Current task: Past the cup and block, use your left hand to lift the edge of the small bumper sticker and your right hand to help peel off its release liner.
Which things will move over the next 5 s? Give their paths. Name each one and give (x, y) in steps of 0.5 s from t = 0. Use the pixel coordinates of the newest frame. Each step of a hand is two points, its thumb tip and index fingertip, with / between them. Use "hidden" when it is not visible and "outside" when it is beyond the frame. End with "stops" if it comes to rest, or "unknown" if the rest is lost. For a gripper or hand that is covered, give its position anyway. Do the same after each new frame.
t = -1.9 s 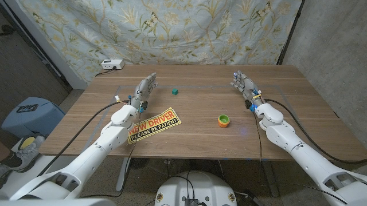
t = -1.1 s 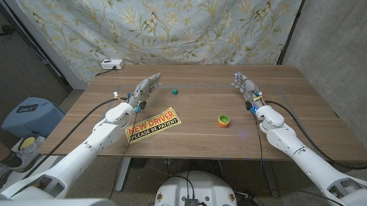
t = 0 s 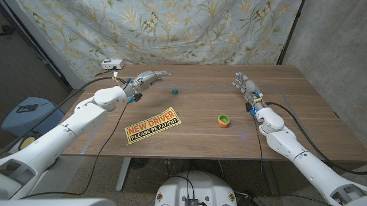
left robot hand: (165, 80)/(170, 74) (167, 79)/(175, 78) (169, 80)/(175, 83) (170, 82)/(175, 86) (170, 84)/(175, 88) (171, 85)/(175, 91) (172, 89)/(175, 95) (174, 92)/(176, 98) (175, 96)/(177, 102) (176, 99)/(177, 104) (176, 100)/(177, 105)
right robot hand: (232, 84)/(237, 73) (236, 83)/(240, 73) (238, 83)/(243, 73) (240, 83)/(245, 73) (243, 83)/(247, 73) (245, 83)/(249, 73) (246, 83)/(251, 73) (247, 83)/(252, 74) (248, 84)/(253, 75) (249, 86)/(254, 76) (250, 87)/(256, 77)

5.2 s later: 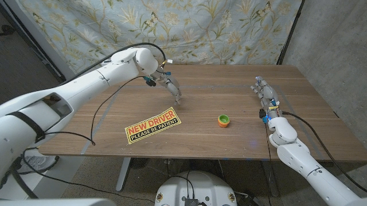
left robot hand: (176, 100)/(177, 105) (176, 101)/(177, 107) (177, 103)/(178, 108) (176, 105)/(177, 110) stops
right robot hand: (251, 87)/(256, 77) (251, 88)/(257, 79) (252, 90)/(258, 80) (253, 91)/(259, 81) (253, 91)/(259, 81) (253, 91)/(260, 82) (253, 93)/(260, 84) (253, 94)/(260, 85) stops

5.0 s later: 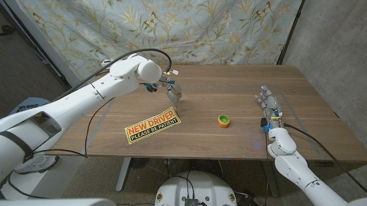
left robot hand: (174, 106)/(176, 110) (175, 106)/(176, 109) (175, 108)/(176, 110) (174, 110)/(176, 110) (174, 112)/(175, 110) (174, 115)/(175, 111) (174, 115)/(175, 111) (175, 114)/(176, 111) (174, 115)/(176, 111) stops
right robot hand: (255, 96)/(263, 86) (256, 97)/(263, 87) (256, 97)/(264, 88) (257, 99)/(265, 90) (257, 100)/(265, 91) (256, 101)/(264, 92) (255, 102)/(264, 94) (255, 103)/(264, 94) (256, 103)/(265, 94) stops

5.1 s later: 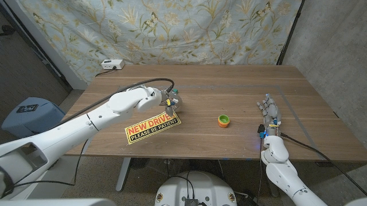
yellow bumper sticker: (153, 125) (153, 125) (154, 125) (156, 124) (159, 123) (162, 121) (165, 119) (169, 117) (171, 115) (175, 113) (179, 110)
left robot hand: (171, 116)/(175, 112) (173, 115)/(175, 111) (174, 115)/(176, 111) (175, 113)/(177, 110) (176, 110)/(179, 108) (178, 107)/(181, 106) (181, 104)/(183, 103) (183, 102)/(186, 100) (186, 100)/(188, 98) (188, 97)/(190, 95) (191, 94)/(194, 92)
right robot hand: (257, 103)/(267, 94) (257, 103)/(268, 94) (257, 103)/(267, 95) (256, 103)/(266, 94) (254, 103)/(264, 93) (253, 100)/(262, 91) (253, 97)/(262, 87) (254, 92)/(263, 82) (252, 88)/(260, 78) (249, 86)/(256, 76) (247, 85)/(253, 74)

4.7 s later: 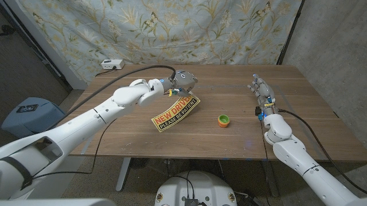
yellow bumper sticker: (177, 112) (181, 109) (186, 107) (191, 106) (195, 105) (198, 104) (201, 104) (204, 104) (208, 104) (210, 104) (212, 104)
left robot hand: (189, 96)/(192, 93) (193, 93)/(196, 90) (197, 91)/(200, 89) (202, 89)/(204, 87) (206, 88)/(209, 86) (208, 88)/(211, 85) (209, 88)/(213, 85) (213, 88)/(217, 85) (217, 88)/(220, 85) (218, 88)/(222, 85) (220, 88)/(224, 85)
right robot hand: (248, 86)/(255, 75) (246, 85)/(252, 74) (246, 83)/(250, 72) (245, 82)/(248, 70) (245, 81)/(246, 69) (244, 81)/(243, 71) (244, 83)/(242, 73) (244, 86)/(241, 77) (245, 89)/(240, 80) (244, 91)/(238, 82) (241, 92)/(236, 83)

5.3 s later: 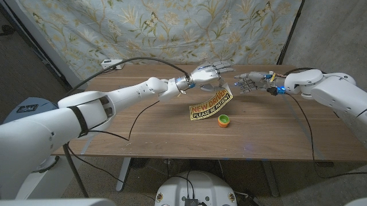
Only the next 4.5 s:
right robot hand: (240, 93)/(235, 84) (239, 94)/(233, 86) (238, 95)/(232, 87) (237, 95)/(232, 87) (238, 96)/(231, 87) (239, 98)/(231, 88) stops

